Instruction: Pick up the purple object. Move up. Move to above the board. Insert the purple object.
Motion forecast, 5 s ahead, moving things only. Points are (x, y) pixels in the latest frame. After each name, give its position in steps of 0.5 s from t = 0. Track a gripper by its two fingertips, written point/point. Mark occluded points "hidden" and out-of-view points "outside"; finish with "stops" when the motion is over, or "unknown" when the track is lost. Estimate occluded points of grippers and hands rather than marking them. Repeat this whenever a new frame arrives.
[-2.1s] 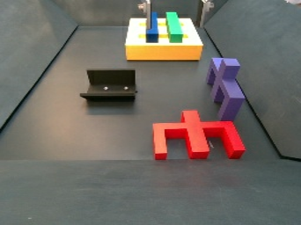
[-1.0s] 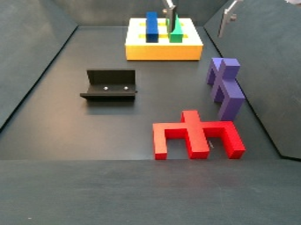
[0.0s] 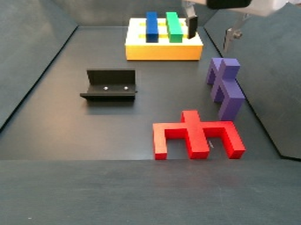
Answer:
purple three-pronged block: (225, 88) (225, 88) (225, 88) (225, 88) (225, 88) (225, 88) (226, 88) (227, 88) (226, 88) (227, 83) (230, 68)
gripper: (192, 37)/(225, 50) (199, 48)/(220, 65) (211, 52)/(224, 71) (219, 55)/(230, 74) (218, 60)/(231, 80) (219, 61)/(231, 81) (220, 61)/(231, 80) (223, 66)/(228, 75) (222, 65)/(228, 74) (222, 64)/(227, 73) (227, 47)/(233, 55)

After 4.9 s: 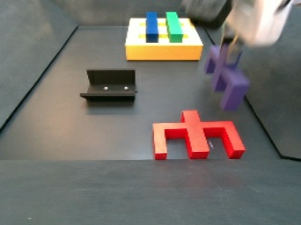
purple three-pronged block: (227, 76) (245, 35) (262, 10) hidden hidden hidden hidden hidden hidden (161, 2) (161, 3)
gripper: (223, 54)/(229, 62) outside/(253, 3) outside outside outside outside outside outside outside outside outside

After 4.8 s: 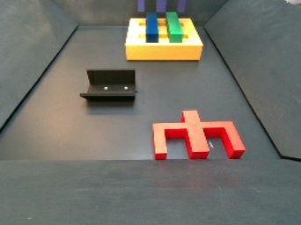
purple three-pronged block: (161, 3) (161, 3) (161, 4) (161, 4) (163, 6) (163, 8) (163, 10) stops
gripper: outside outside outside outside outside outside outside stops

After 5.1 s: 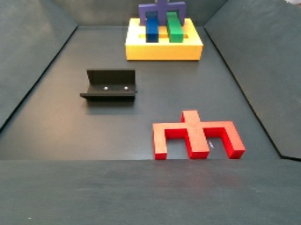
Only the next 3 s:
gripper: (155, 0)/outside outside outside outside (155, 0)/(166, 0) (155, 3)/(166, 3) (155, 8)/(166, 8)

